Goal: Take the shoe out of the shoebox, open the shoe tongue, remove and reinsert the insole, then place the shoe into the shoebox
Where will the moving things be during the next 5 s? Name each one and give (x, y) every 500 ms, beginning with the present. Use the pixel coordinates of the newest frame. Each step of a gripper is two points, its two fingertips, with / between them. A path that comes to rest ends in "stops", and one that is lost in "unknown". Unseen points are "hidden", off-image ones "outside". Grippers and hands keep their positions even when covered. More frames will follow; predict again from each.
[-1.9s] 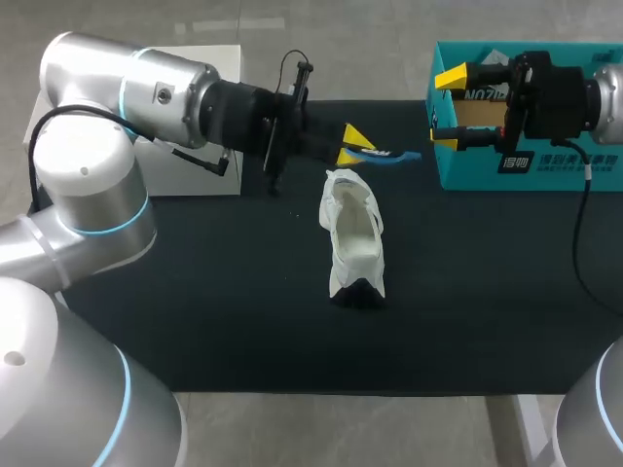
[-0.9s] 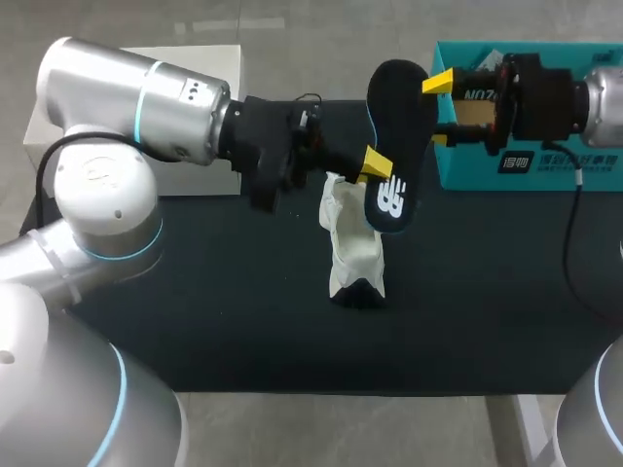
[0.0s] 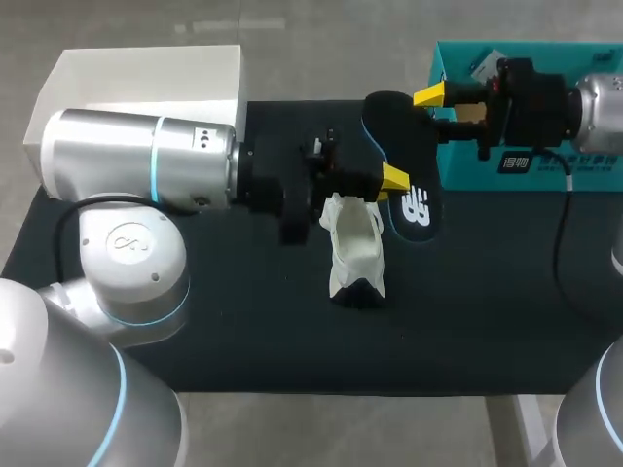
black insole with blue edge: (405, 163) (401, 155) (399, 154) (397, 167) (389, 176) (379, 183) stops
robot's left gripper: (407, 185)/(407, 186) (403, 178)/(402, 179) (401, 179)/(399, 182) (379, 143)/(352, 176) (377, 124)/(329, 156) (392, 108)/(336, 137) (408, 107)/(346, 116) (414, 103)/(350, 105) (408, 101)/(344, 105) (406, 75)/(342, 90) (363, 66)/(309, 95)
robot's right gripper: (414, 103)/(412, 125) (403, 117)/(402, 134) (402, 126)/(402, 129) (400, 143)/(400, 146) (393, 151)/(394, 153) (382, 158)/(382, 160) (378, 160)/(378, 162) (378, 160)/(379, 162) (379, 159)/(380, 162) stops

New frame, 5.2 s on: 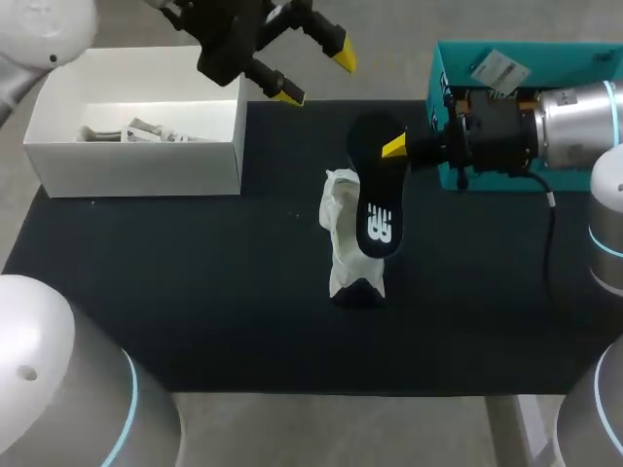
black insole with blue edge: (378, 182) (378, 168) (379, 154) (374, 158) (372, 163) (372, 166) (364, 172) (358, 180) (354, 189) (350, 198) (347, 203)
robot's left gripper: (351, 70)/(305, 100) (340, 63)/(315, 101) (335, 105)/(323, 142) (357, 126)/(353, 145) (366, 136)/(364, 145) (368, 147)/(367, 148) (360, 150)/(359, 151) (345, 159)/(345, 161) (341, 165)/(341, 166) (343, 175)/(343, 177) (333, 182)/(333, 183)
robot's right gripper: (382, 156)/(383, 159) (381, 140)/(381, 143) (384, 129)/(384, 132) (377, 131)/(377, 134) (377, 137)/(376, 140) (379, 140)/(379, 142) (391, 134)/(388, 156) (419, 158)/(430, 203) (426, 152)/(445, 196) (450, 185)/(482, 221) (513, 163)/(546, 200)

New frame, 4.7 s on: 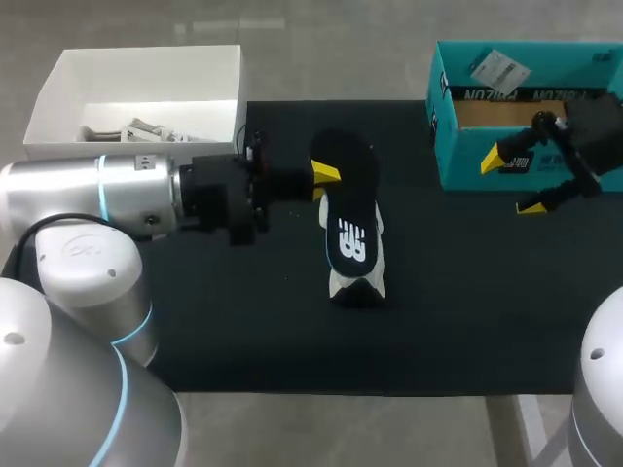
black insole with blue edge: (349, 201) (347, 203) (345, 205) (345, 212) (349, 226) (352, 240) (362, 250) (370, 257) (385, 262) (375, 258) (371, 252)
robot's left gripper: (338, 178)/(338, 180) (333, 184)/(333, 186) (334, 183)/(334, 185) (334, 184)/(334, 185) (334, 184)/(334, 185) (331, 215)/(331, 217) (349, 235)/(349, 236) (356, 243)/(356, 244) (370, 248)/(370, 250) (359, 248)/(359, 249) (356, 241)/(356, 243)
robot's right gripper: (479, 174)/(510, 209) (533, 152)/(565, 189) (542, 144)/(574, 180) stops

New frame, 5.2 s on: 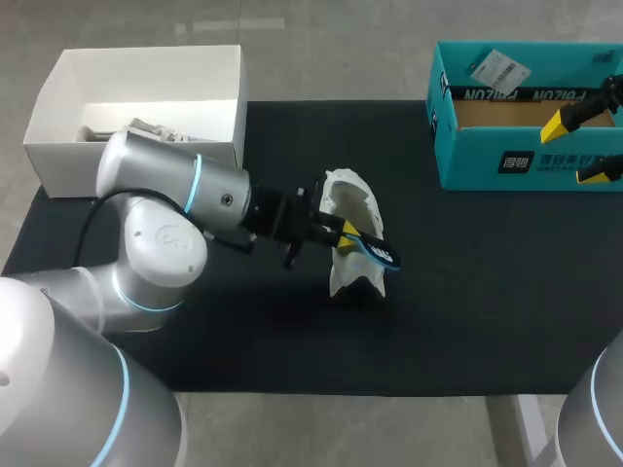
black insole with blue edge: (371, 249) (367, 247) (364, 249) (363, 244) (366, 245) (361, 238) stops
robot's left gripper: (357, 239)/(357, 241) (353, 238)/(353, 240) (351, 238)/(350, 239) (358, 225)/(353, 245) (354, 240)/(354, 241) (350, 242)/(350, 242) (349, 239)/(349, 239) (350, 238)/(349, 245) (359, 228)/(352, 257) (355, 244)/(354, 245) (349, 241)/(349, 241)

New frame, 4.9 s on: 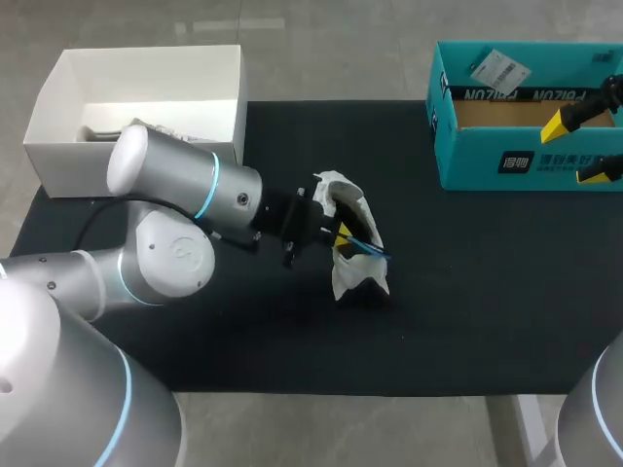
robot's left gripper: (349, 240)/(349, 240) (349, 242)/(349, 242) (355, 238)/(354, 241) (352, 243)/(352, 243) (352, 242)/(351, 244) (360, 220)/(349, 258) (357, 234)/(352, 251) (351, 246)/(351, 246) (350, 247)/(350, 247) (356, 236)/(351, 251) (352, 248)/(352, 249)

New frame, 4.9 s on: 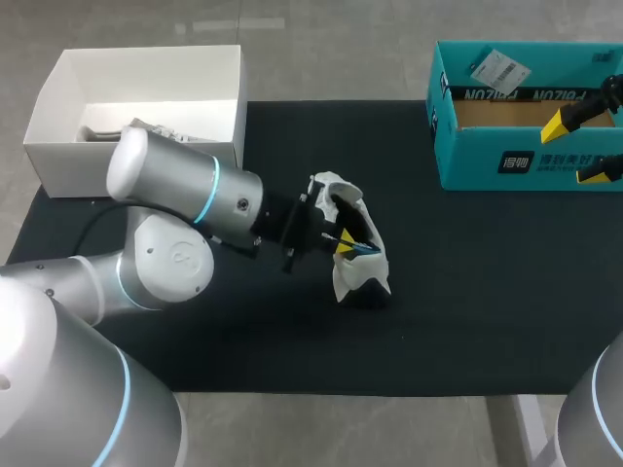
robot's left gripper: (352, 245)/(351, 247) (355, 252)/(354, 252) (354, 237)/(348, 254) (349, 247)/(349, 247) (354, 247)/(354, 247) (352, 243)/(352, 243) (357, 256)/(357, 256) (366, 277)/(366, 277) (367, 276)/(367, 276) (360, 284)/(360, 284) (366, 274)/(366, 274)

